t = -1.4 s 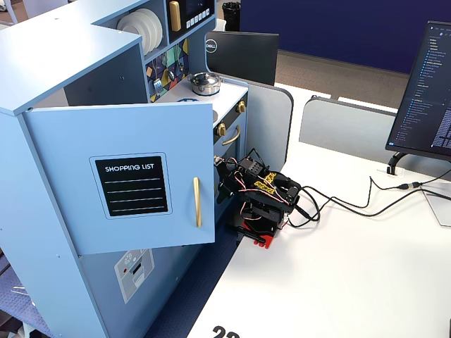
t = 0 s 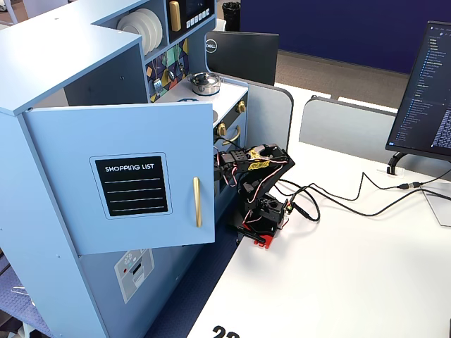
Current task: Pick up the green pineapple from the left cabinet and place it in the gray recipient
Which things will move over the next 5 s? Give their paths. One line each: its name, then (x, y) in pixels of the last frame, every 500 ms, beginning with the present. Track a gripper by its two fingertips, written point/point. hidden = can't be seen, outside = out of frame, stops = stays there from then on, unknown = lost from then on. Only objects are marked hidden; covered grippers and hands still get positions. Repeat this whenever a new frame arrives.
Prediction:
green toy pineapple: hidden hidden hidden hidden hidden (182, 97) (175, 92) (161, 101) hidden hidden hidden
black robot gripper: (177, 184)/(176, 177) (163, 192)/(161, 171) (148, 185)/(147, 168) (146, 177)/(146, 165) (160, 145)/(162, 137) (175, 103)/(181, 96) (168, 99)/(178, 93) (159, 113)/(170, 108) (174, 142)/(180, 137) (188, 170)/(190, 166) (204, 196)/(203, 193)

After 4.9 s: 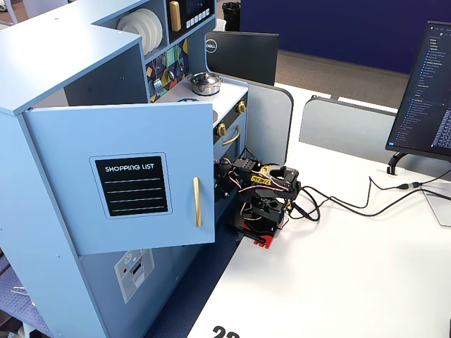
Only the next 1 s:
black robot gripper: (199, 193)/(199, 189) (215, 202)/(214, 199) (218, 203)/(218, 200)

